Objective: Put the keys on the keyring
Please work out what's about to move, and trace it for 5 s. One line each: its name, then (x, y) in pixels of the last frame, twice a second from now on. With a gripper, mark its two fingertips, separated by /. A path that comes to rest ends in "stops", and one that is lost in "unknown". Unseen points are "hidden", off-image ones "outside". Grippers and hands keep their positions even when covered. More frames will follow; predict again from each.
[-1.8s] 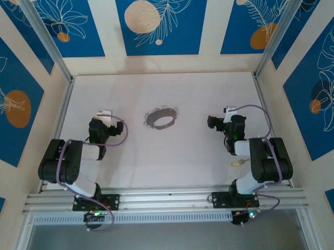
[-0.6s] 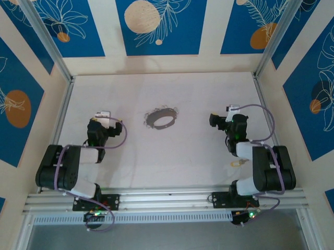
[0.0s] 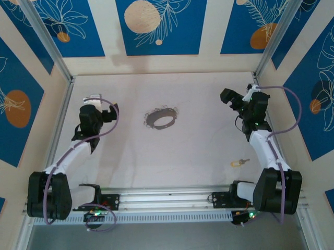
metal keyring holder with small rings: (161, 118) (161, 118) (161, 118) (161, 118) (161, 118) (160, 121) (158, 126) (156, 132) (156, 133) (156, 134) (156, 137)
robot's left gripper: (94, 107)/(113, 105) (118, 118)/(135, 116) (129, 123)/(145, 121) (132, 120)/(148, 118) (132, 120)/(148, 118) (133, 121)/(148, 118) (134, 121)/(149, 119) (133, 120)/(149, 118) (133, 122)/(149, 120) stops
robot's right gripper: (231, 89)/(245, 98) (196, 100)/(202, 104) (179, 111)/(184, 113) (178, 114)/(183, 115) (179, 114)/(183, 114) (181, 114)/(181, 114) (181, 117)/(181, 117) (177, 129)/(177, 129) (174, 127)/(175, 127) (175, 129)/(176, 129) (176, 137)/(179, 137)

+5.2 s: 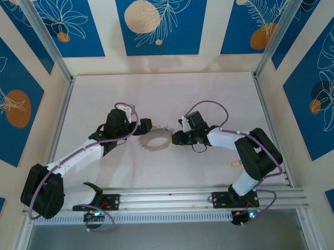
metal keyring holder with small rings: (156, 139) (156, 139) (156, 139) (161, 137) (165, 135) (170, 134) (172, 126) stops
robot's left gripper: (134, 124)/(150, 123) (135, 124)/(151, 123) (136, 124)/(151, 123) (136, 124)/(151, 123) (135, 124)/(151, 123) (139, 113)/(154, 115) (147, 111)/(159, 116) (152, 107)/(161, 112) (161, 109)/(165, 112) (163, 108)/(166, 111) (166, 109)/(168, 111)
robot's right gripper: (176, 137)/(181, 137) (173, 140)/(179, 141) (173, 137)/(176, 137) (175, 136)/(176, 136) (176, 133)/(176, 133) (176, 116)/(176, 116) (174, 110)/(174, 110) stops

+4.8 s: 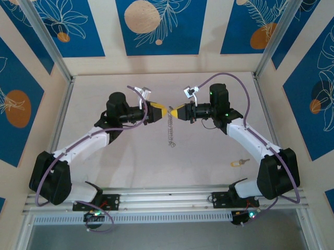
metal keyring holder with small rings: (171, 127) (170, 126) (170, 125) (173, 124) (173, 122) (173, 115) (174, 110) (175, 112) stops
robot's left gripper: (165, 108)/(167, 111) (167, 111)/(169, 113) (170, 112)/(171, 113) (171, 112)/(171, 112) (170, 112)/(170, 112) (169, 102)/(169, 102) (168, 95)/(168, 95) (173, 99)/(173, 99) stops
robot's right gripper: (173, 108)/(173, 108) (173, 107)/(173, 107) (173, 107)/(173, 107) (173, 106)/(173, 106) (188, 99)/(192, 98) (191, 97)/(195, 97) (185, 96)/(188, 95) (182, 93)/(184, 90) (180, 93)/(181, 91) (179, 91)/(180, 90) (177, 91)/(178, 90)

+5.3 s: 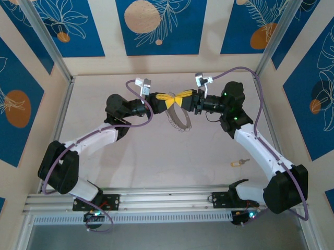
metal keyring holder with small rings: (178, 113) (176, 114) (175, 116) (174, 117) (174, 117) (174, 117) (175, 118) (176, 120) (178, 123) stops
robot's left gripper: (174, 100)/(174, 100) (175, 102)/(175, 102) (175, 102)/(175, 103) (175, 102)/(175, 103) (175, 103)/(175, 103) (175, 103)/(175, 103) (175, 103)/(175, 103) (175, 103)/(176, 108) (172, 104)/(173, 112) (174, 105)/(174, 111) (176, 105)/(176, 109)
robot's right gripper: (176, 92)/(178, 90) (182, 91)/(184, 89) (183, 94)/(185, 91) (180, 96)/(182, 93) (181, 96)/(183, 94) (181, 96)/(183, 94) (180, 95)/(180, 95) (181, 98)/(182, 98) (183, 101)/(183, 101) (182, 104)/(182, 104) (182, 104)/(182, 104)

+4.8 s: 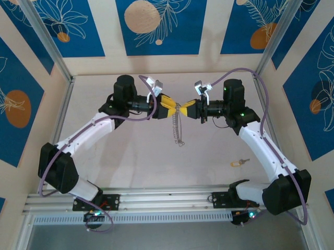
robot's left gripper: (175, 105)/(175, 110) (177, 105)/(177, 108) (178, 107)/(178, 108) (178, 108)/(178, 109) (179, 109)/(179, 109) (180, 113)/(180, 113) stops
robot's right gripper: (182, 104)/(182, 104) (181, 104)/(181, 104) (181, 105)/(181, 105) (181, 104)/(182, 104) (181, 104)/(182, 104) (196, 99)/(201, 97) (229, 114)/(235, 122) (237, 138)/(241, 149) (236, 153)/(238, 165) (238, 157)/(238, 169) (245, 152)/(244, 163)

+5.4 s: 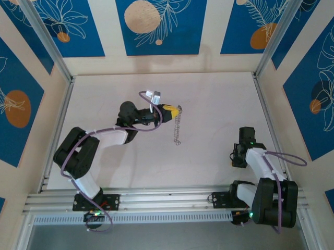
metal keyring holder with small rings: (178, 125) (179, 124) (179, 124) (176, 125) (172, 127) (169, 129) (169, 131) stops
key with yellow tag: (240, 163) (232, 160) (209, 150) (196, 144) (195, 143) stops
robot's left gripper: (179, 111)/(179, 111) (180, 110)/(180, 111) (180, 110)/(180, 111) (177, 109)/(177, 109) (172, 112)/(172, 112) (169, 117)/(169, 117) (169, 119)/(169, 119) stops
robot's right gripper: (245, 151)/(244, 163) (238, 147)/(238, 158) (211, 137)/(213, 147) (198, 123)/(202, 133) (209, 122)/(214, 129) (198, 131)/(202, 135) (199, 135)/(203, 137) (198, 136)/(202, 138) (199, 136)/(201, 138) (199, 137)/(201, 138) (200, 134)/(200, 135)

